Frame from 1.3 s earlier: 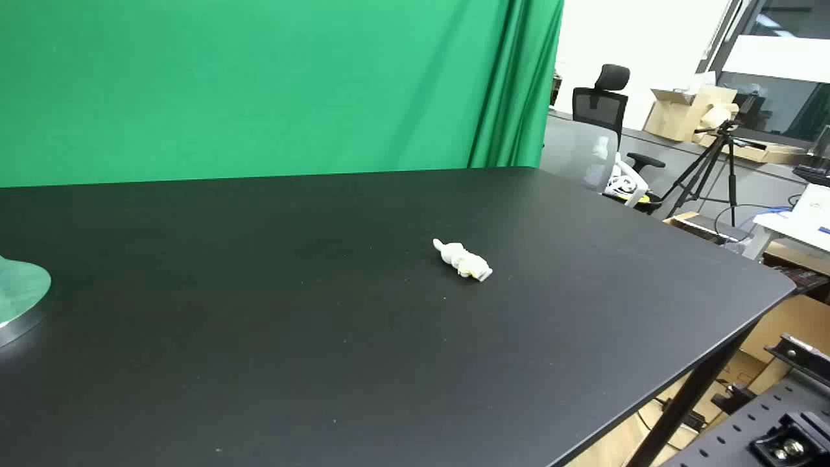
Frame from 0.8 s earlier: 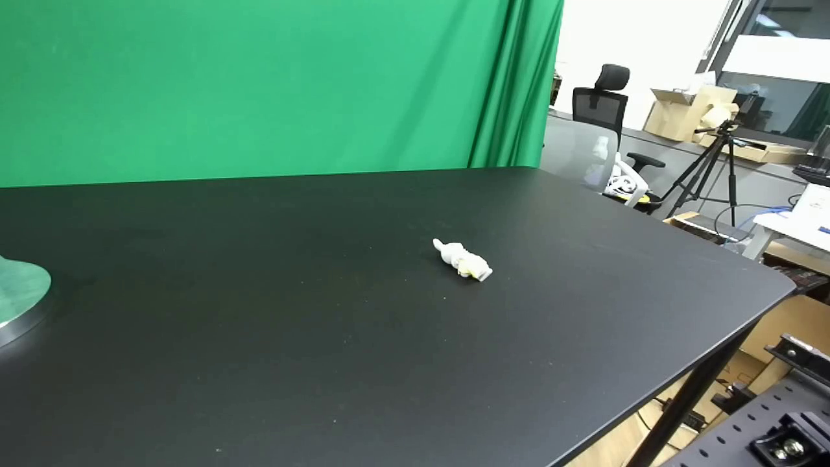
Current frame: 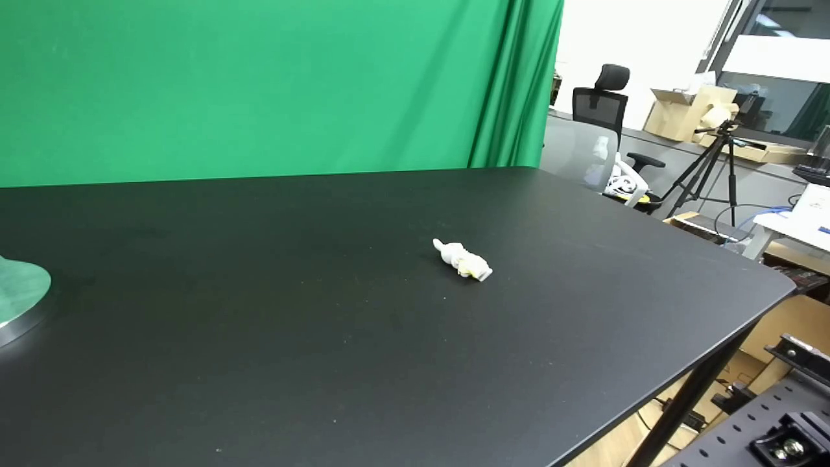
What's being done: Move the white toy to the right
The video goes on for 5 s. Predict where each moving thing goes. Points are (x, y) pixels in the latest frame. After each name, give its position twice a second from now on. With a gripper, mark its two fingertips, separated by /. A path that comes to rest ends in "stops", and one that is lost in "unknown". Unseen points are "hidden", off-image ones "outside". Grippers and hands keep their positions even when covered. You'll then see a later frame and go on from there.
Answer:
black two-finger gripper: outside outside (475, 13)/(534, 30) (486, 72)/(532, 70) (490, 127)/(526, 109) (470, 146)/(507, 129) (451, 167)/(490, 152) (440, 202)/(478, 190) (430, 235)/(467, 226) (431, 253)/(460, 244) (441, 255)/(454, 249)

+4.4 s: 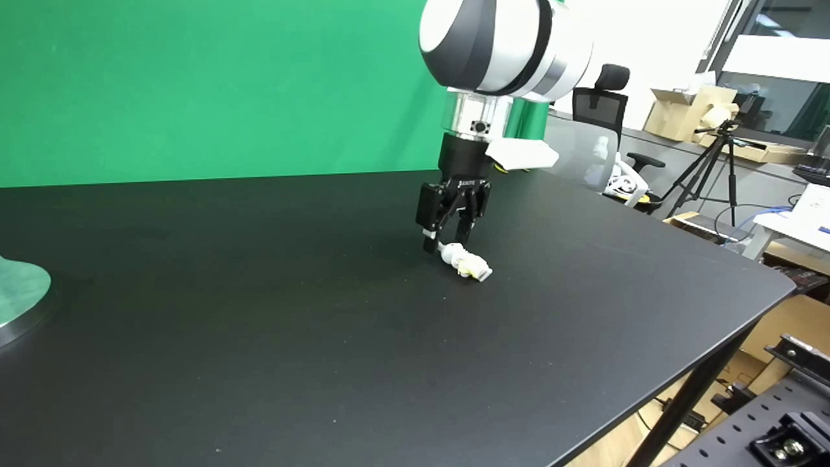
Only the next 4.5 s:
white toy figurine: (463, 261) (468, 260) (470, 242) (472, 224) (474, 208) (477, 208) (480, 208) (479, 217) stops
black two-finger gripper: (429, 252)/(462, 243) (440, 257)/(454, 251) (443, 240)/(456, 236) (445, 223)/(457, 219) (447, 208)/(460, 204) (452, 208)/(463, 204) (456, 208)/(467, 205) (455, 214)/(470, 211) (442, 209)/(469, 204) (431, 202)/(464, 195)

